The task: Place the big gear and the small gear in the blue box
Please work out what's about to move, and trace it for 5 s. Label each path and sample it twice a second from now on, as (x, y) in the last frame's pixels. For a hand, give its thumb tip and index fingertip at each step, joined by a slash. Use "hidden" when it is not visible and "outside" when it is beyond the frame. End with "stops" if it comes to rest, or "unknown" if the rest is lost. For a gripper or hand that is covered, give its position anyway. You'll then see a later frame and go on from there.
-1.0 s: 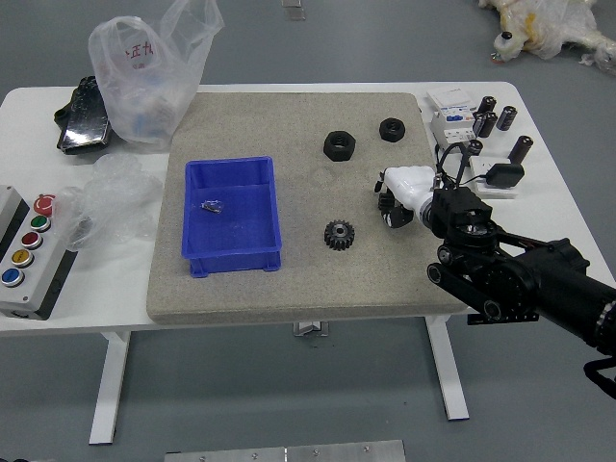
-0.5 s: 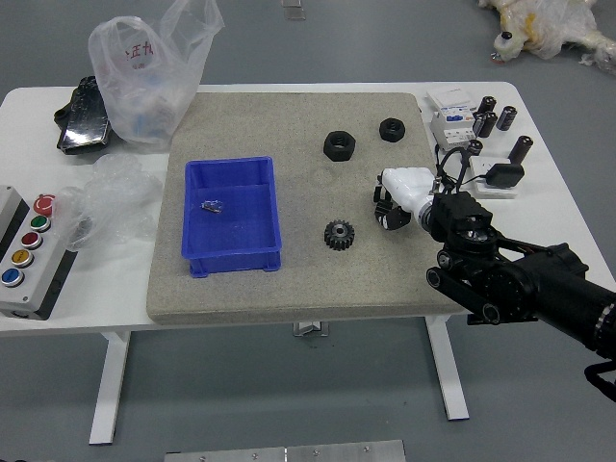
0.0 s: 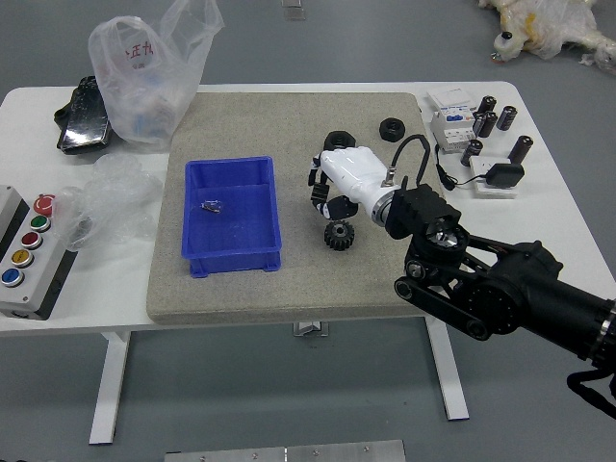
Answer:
small black gear: (320, 193) (244, 208) hidden (243, 249) (243, 249) (243, 249) (243, 249) (243, 249) (243, 248) stops
big black gear: (339, 235) hidden hidden (339, 235) (339, 235) (340, 236) (340, 234) (303, 219) (244, 204) (220, 192) (211, 188)
white five-fingered robot hand: (318, 206)/(311, 182) (242, 222)/(229, 191) (230, 231)/(219, 179) (279, 216)/(274, 163) (313, 245)/(309, 195) (325, 266)/(326, 219) (326, 251)/(331, 225) (289, 236)/(292, 207) (234, 228)/(231, 188) (222, 230)/(212, 171) (247, 196)/(245, 138)

